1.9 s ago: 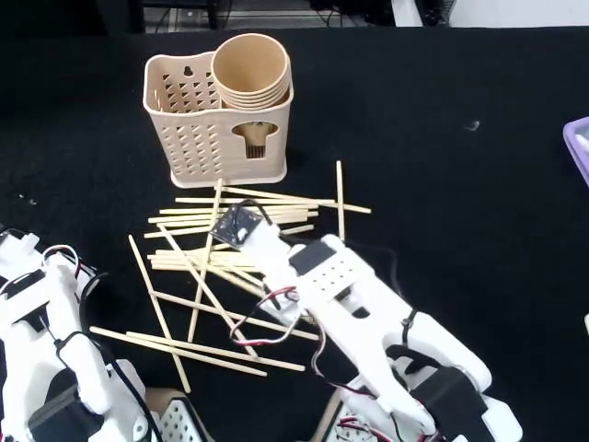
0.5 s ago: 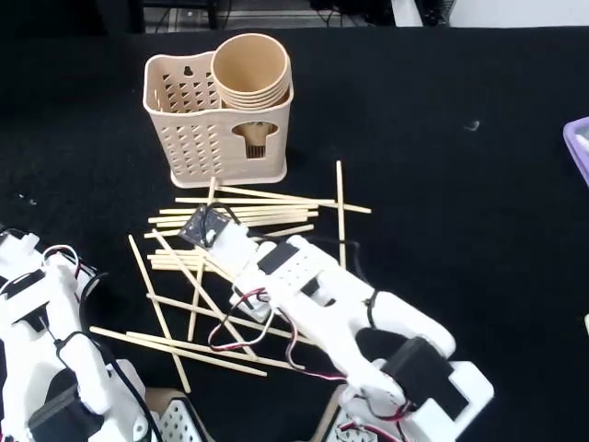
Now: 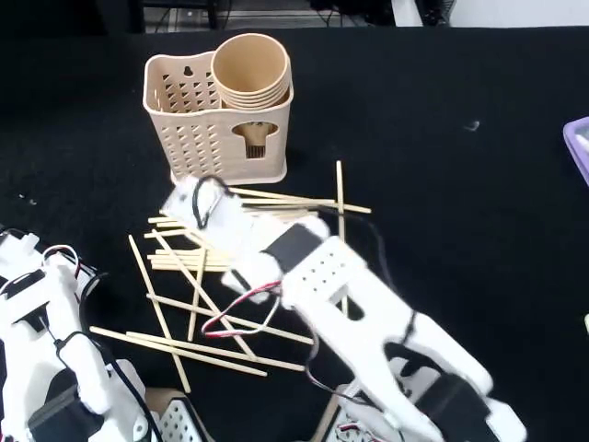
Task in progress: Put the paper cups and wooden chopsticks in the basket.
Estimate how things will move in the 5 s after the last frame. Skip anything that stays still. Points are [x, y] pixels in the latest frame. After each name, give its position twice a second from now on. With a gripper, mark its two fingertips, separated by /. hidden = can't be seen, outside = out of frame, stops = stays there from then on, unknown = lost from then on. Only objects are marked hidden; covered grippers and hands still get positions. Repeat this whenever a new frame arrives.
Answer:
wooden chopstick: [236, 263] [214, 171] [193, 78] [184, 58] [179, 61] [179, 82] [179, 99] stops
wooden chopstick: [239, 264] [234, 217] [228, 170] [268, 192] [309, 224] stops
wooden chopstick: [202, 259] [202, 259] [202, 259] [202, 259] [202, 259] [202, 259] [202, 259] [202, 259] [202, 259] [202, 259] [204, 277]
wooden chopstick: [232, 320] [232, 320] [232, 320] [232, 320] [232, 320] [232, 320] [232, 320] [232, 320] [232, 320] [232, 320] [201, 309]
right gripper: [233, 264]/[239, 259] [203, 153]/[210, 149] [173, 42]/[180, 39] [162, 26]/[177, 21] [172, 41]/[194, 34] [243, 82]/[268, 73] [289, 137]/[315, 125] [238, 246]/[258, 229] [197, 321]/[213, 301] [188, 317]/[202, 297] [190, 314]/[200, 300]

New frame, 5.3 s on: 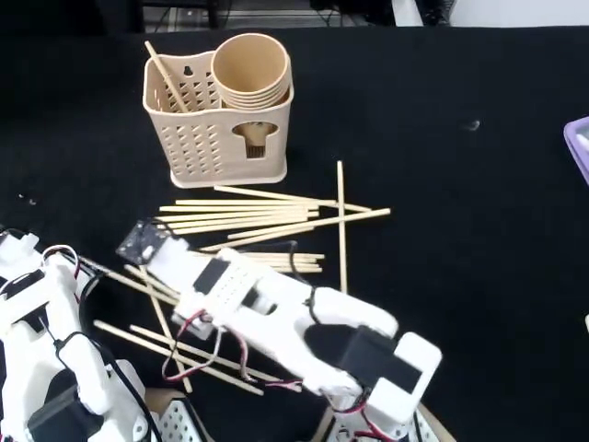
wooden chopstick: [207, 304] [226, 274] [179, 121] [160, 71] [160, 55] [164, 59] [168, 83] [171, 98] stops
wooden chopstick: [198, 308] [224, 276] [177, 121] [158, 71] [159, 55] [162, 59] [166, 85] [169, 100] stops
wooden chopstick: [154, 293] [156, 274] stops
right gripper: [196, 310]/[202, 304] [221, 275]/[227, 269] [169, 120]/[179, 113] [125, 34]/[135, 32] [121, 2]/[132, 0] [133, 12]/[145, 9] [137, 27]/[162, 20] [192, 65]/[223, 53] [289, 126]/[318, 117] [337, 200]/[363, 194] [341, 235]/[365, 229]

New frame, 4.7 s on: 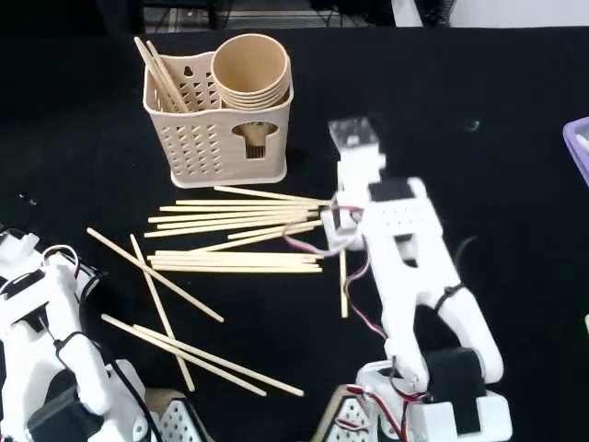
wooden chopstick: [309, 224] [309, 224] [309, 224] [319, 225] [325, 225] [302, 201] [216, 142] [178, 90] [163, 77] [164, 78] [171, 94]
wooden chopstick: [225, 227] [225, 226] [226, 219] [228, 211] stops
wooden chopstick: [228, 215] [228, 215] [228, 207] [227, 184] stops
right gripper: [341, 232]/[366, 227] [340, 235]/[363, 229] [338, 234]/[353, 228] [337, 238]/[344, 232] [339, 240]/[345, 234] [313, 218]/[321, 212] [233, 170]/[243, 163] [158, 68]/[169, 62] [142, 51]/[152, 47] [149, 63]/[159, 59] [168, 100]/[179, 96]

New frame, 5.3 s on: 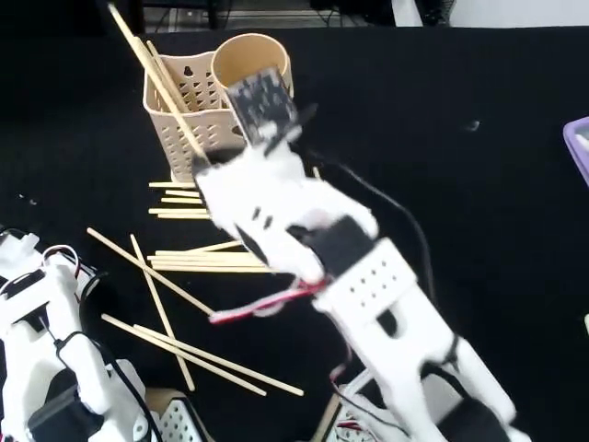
wooden chopstick: [179, 120] [226, 205] [263, 271] [259, 265] [254, 259] [250, 256] [248, 266] [236, 243] [209, 171] [182, 99] [165, 64]
right gripper: [196, 157]/[206, 151] [241, 229]/[249, 224] [275, 286]/[282, 280] [264, 282]/[275, 272] [253, 278]/[269, 264] [245, 274]/[262, 258] [245, 274]/[255, 264] [232, 244]/[239, 237] [201, 167]/[209, 161] [169, 91]/[179, 85] [131, 18]/[144, 11]

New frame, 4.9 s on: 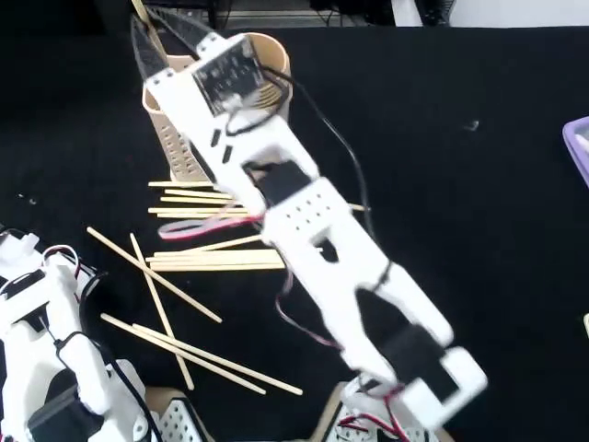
wooden chopstick: [167, 61] [160, 75] [177, 98] stops
wooden chopstick: [184, 355] [184, 355] [184, 355] [184, 355] [184, 355] [202, 337] [221, 285] [205, 168] [183, 83] [173, 69] [175, 84]
wooden chopstick: [218, 360] [218, 360] [218, 360] [218, 360] hidden [237, 339] [244, 303] [220, 189] [192, 101] [181, 84] [180, 91]
right gripper: [133, 15]/[144, 7] [125, 30]/[141, 23] [167, 81]/[193, 70] [205, 276]/[223, 257] [219, 367]/[230, 348] [225, 353]/[232, 342] [231, 300]/[238, 292] [198, 161]/[209, 153] [156, 42]/[169, 35] [147, 35]/[161, 27] [176, 81]/[197, 70]

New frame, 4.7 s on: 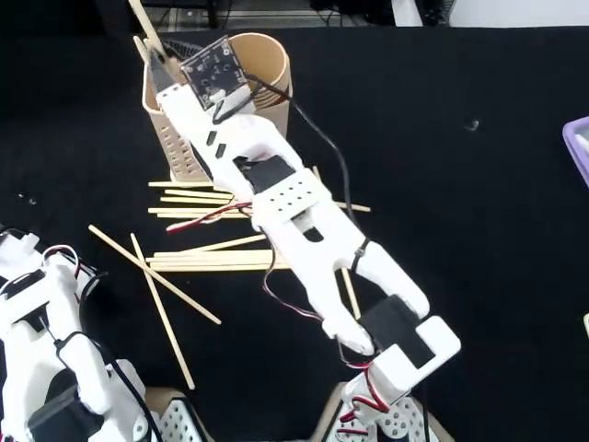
wooden chopstick: [170, 71] [179, 92] stops
wooden chopstick: [179, 85] [181, 95] stops
wooden chopstick: [337, 243] hidden hidden [337, 243] [336, 244] [315, 199] [260, 141] [184, 74] [188, 65] [212, 70] [217, 71]
wooden chopstick: [245, 198] [245, 198] [245, 198] [245, 198] [232, 197] [223, 196] stops
right gripper: [150, 50]/[164, 41] [193, 101]/[219, 89] [326, 270]/[352, 259] [336, 274]/[360, 265] [341, 261]/[349, 256] [313, 206]/[323, 201] [253, 132]/[264, 127] [173, 44]/[184, 40] [170, 38]/[193, 29] [186, 52]/[224, 39] [225, 184]/[258, 168]

